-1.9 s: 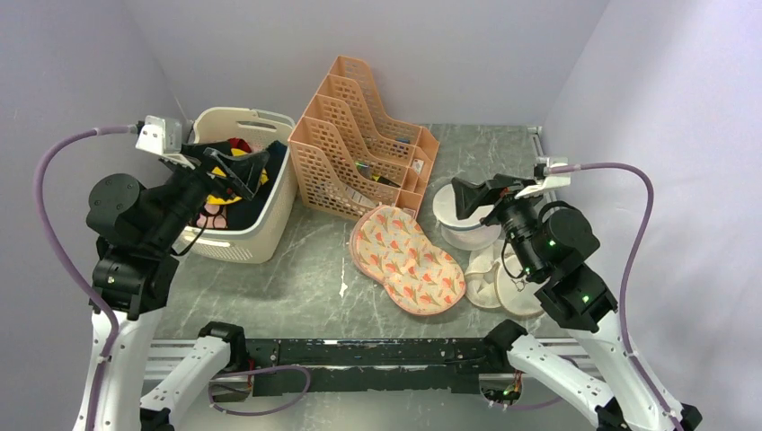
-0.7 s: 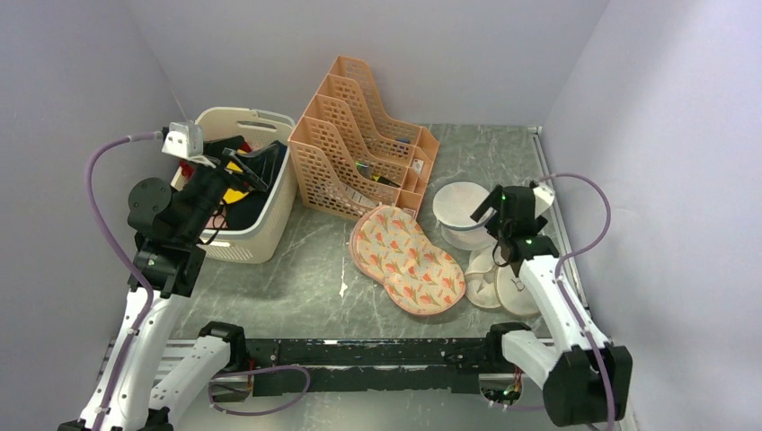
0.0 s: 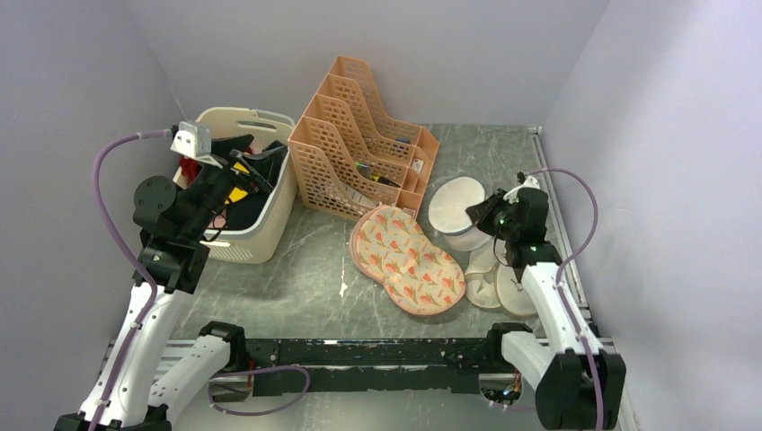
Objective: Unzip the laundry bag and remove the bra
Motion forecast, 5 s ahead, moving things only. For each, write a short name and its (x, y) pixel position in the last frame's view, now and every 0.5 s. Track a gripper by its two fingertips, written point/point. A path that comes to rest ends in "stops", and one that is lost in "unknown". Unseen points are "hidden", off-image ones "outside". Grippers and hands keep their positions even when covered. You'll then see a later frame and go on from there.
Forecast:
white round mesh laundry bag: (462, 213) (370, 249) (345, 271) (443, 237) (419, 232) (359, 302) (433, 257) (405, 252) (357, 273) (372, 265) (377, 260)
peach floral laundry bag: (406, 261) (406, 261) (411, 263) (447, 285) (457, 285) (459, 280) (489, 276) (495, 275) stops
cream round laundry bag: (505, 279) (505, 279) (505, 279) (522, 281) (524, 281) (524, 281) (543, 279) (556, 279) stops
small white box: hidden hidden hidden (396, 242) hidden (396, 242) (396, 242) (387, 238) (369, 237) stops
robot's left gripper: (253, 136)/(285, 147) (256, 136)/(287, 149) (260, 137)/(291, 148) (261, 137)/(292, 149) (263, 138)/(294, 150) (267, 138)/(297, 150) (267, 138)/(297, 150) (280, 148)/(307, 157) (286, 197)/(311, 200) (321, 242)/(343, 246) (368, 259)/(377, 296)
robot's right gripper: (467, 209)/(469, 210) (385, 243)/(385, 242) (360, 260)/(361, 260) (471, 239)/(472, 240) (443, 215)/(444, 215) (376, 285)/(377, 285) (461, 249)/(462, 250) (399, 249)/(400, 249) (361, 264)/(362, 264) (391, 254)/(391, 254) (392, 252)/(393, 253)

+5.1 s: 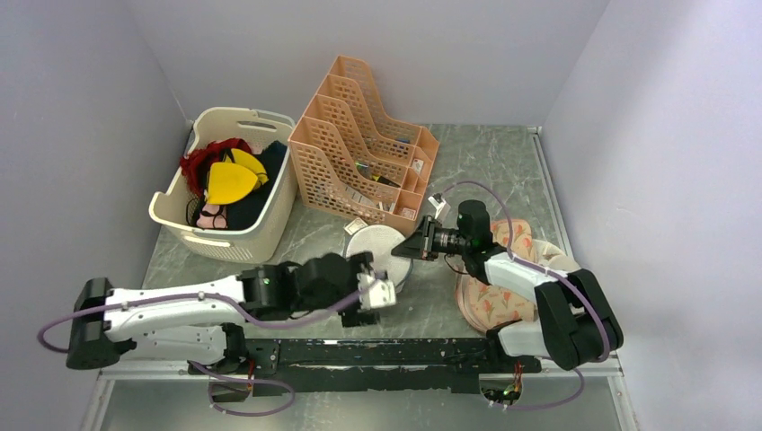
robot's left gripper: (372, 269)/(377, 307) (370, 279)/(370, 294) (370, 279)/(370, 279) (369, 255)/(369, 255) (371, 258)/(371, 258) (371, 259)/(371, 259) (373, 257)/(373, 257) (373, 256)/(373, 256) (373, 251)/(380, 282) (372, 245)/(379, 262) (373, 257)/(374, 260)
robot's right gripper: (392, 251)/(393, 251) (391, 250)/(391, 250) (392, 245)/(404, 243) (390, 251)/(403, 241) (373, 268)/(382, 260) (376, 257)/(378, 255) (393, 248)/(394, 248) (407, 239)/(408, 239) (384, 258)/(385, 257) stops

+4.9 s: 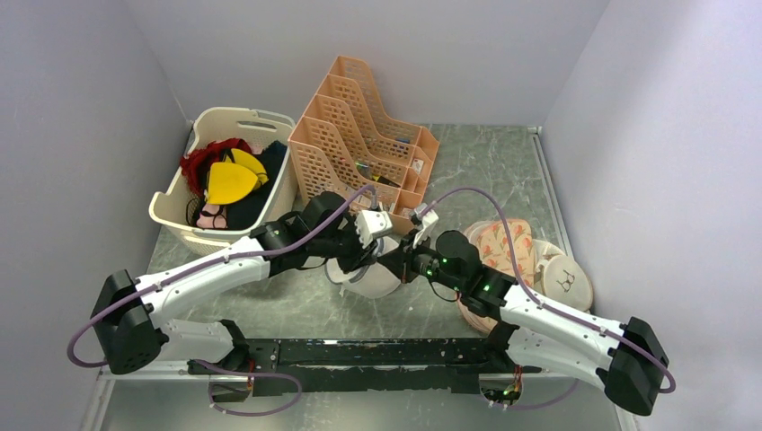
white round mesh laundry bag: (366, 264) (373, 267) (371, 267) (364, 270) (362, 273) (364, 275) (355, 279) (356, 281) stops
pink bra: hidden hidden (371, 264) hidden (361, 268) (363, 269) hidden (354, 273) hidden hidden (360, 270)
robot's left gripper: (372, 255)/(375, 261) (372, 255)/(372, 255) (369, 250)/(372, 258) (363, 245)/(369, 261) (366, 251)/(366, 251) (367, 248)/(367, 249) (363, 240)/(371, 259) (367, 251)/(367, 251) (367, 246)/(369, 251) stops
robot's right gripper: (378, 258)/(379, 257) (396, 241)/(397, 241) (401, 245)/(401, 245) (380, 257)/(381, 256) (374, 256)/(375, 256) (398, 246)/(399, 246) (375, 260)/(375, 259) (379, 252)/(380, 252) (397, 247)/(398, 247) (381, 256)/(381, 256) (375, 256)/(375, 255)

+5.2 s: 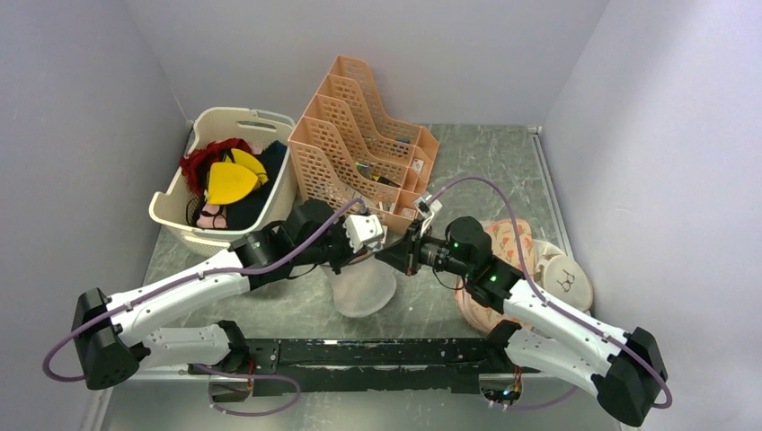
white round mesh laundry bag: (361, 279) (372, 279) (375, 281) (370, 286) (379, 285) (394, 281) (394, 281) (395, 283) (395, 283) (379, 276) (384, 275)
pink bra: (360, 270) (369, 272) (370, 276) (363, 280) (376, 279) (398, 276) (401, 279) (402, 280) (402, 281) (380, 283) (383, 283)
robot's left gripper: (367, 251)/(367, 251) (366, 248)/(366, 248) (361, 240)/(371, 266) (366, 256)/(367, 258) (366, 259)/(366, 259) (363, 239)/(377, 273) (310, 199)/(338, 228) (293, 200)/(325, 225) (278, 197)/(313, 219) (290, 195)/(324, 216) (350, 227)/(370, 254)
robot's right gripper: (376, 254)/(376, 253) (398, 243)/(398, 242) (385, 256)/(385, 256) (379, 257)/(379, 257) (393, 250)/(394, 249) (400, 245)/(417, 237) (365, 254)/(392, 234) (350, 235)/(371, 217) (368, 234)/(371, 232) (374, 203)/(375, 203) (405, 213)/(406, 213)

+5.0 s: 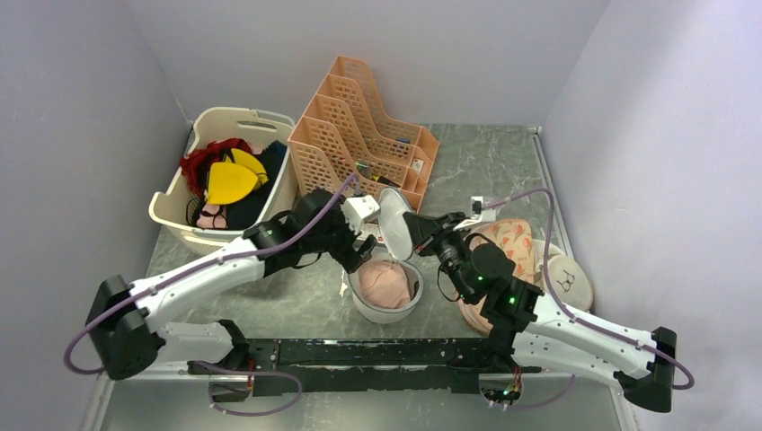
pink bra: (383, 283) (382, 282) (378, 277) (376, 276) (375, 272) (375, 272) (374, 273) (374, 273) (375, 254) (352, 206) (270, 171)
robot's left gripper: (351, 229)/(370, 256) (361, 255)/(362, 257) (360, 249)/(360, 249) (360, 249)/(360, 249) (355, 243)/(361, 251) (362, 241)/(375, 258) (377, 269)/(391, 286) (387, 279)/(390, 282) (376, 250)/(376, 250) (363, 200)/(363, 200) (254, 148)/(254, 148)
robot's right gripper: (406, 212)/(407, 212) (425, 214)/(426, 214) (447, 230)/(478, 242) (400, 250)/(423, 246) (404, 265)/(407, 265) stops

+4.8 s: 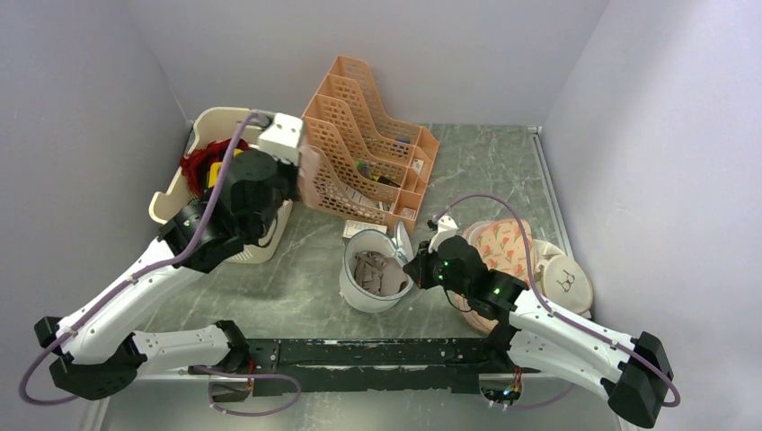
white round mesh laundry bag: (376, 271) (376, 271) (376, 271) (376, 271) (376, 271) (377, 271) (378, 271) (381, 271) (385, 270) (388, 262) (389, 258)
pink bra: (302, 173) (203, 167) hidden hidden (224, 219) stops
taupe bra: (380, 274) (380, 274) (380, 274) (380, 274) (380, 274) (381, 276) (381, 276) (382, 274) (385, 271) (388, 254) (386, 234)
robot's left gripper: (293, 158)/(293, 158) (227, 164)/(227, 164) (208, 179)/(249, 171) (297, 187)/(328, 197) (358, 241)/(378, 260) (388, 274)/(406, 287) (397, 273)/(412, 281) (404, 279)/(409, 282) (402, 265)/(402, 265) (403, 234)/(403, 234) (388, 206)/(388, 206)

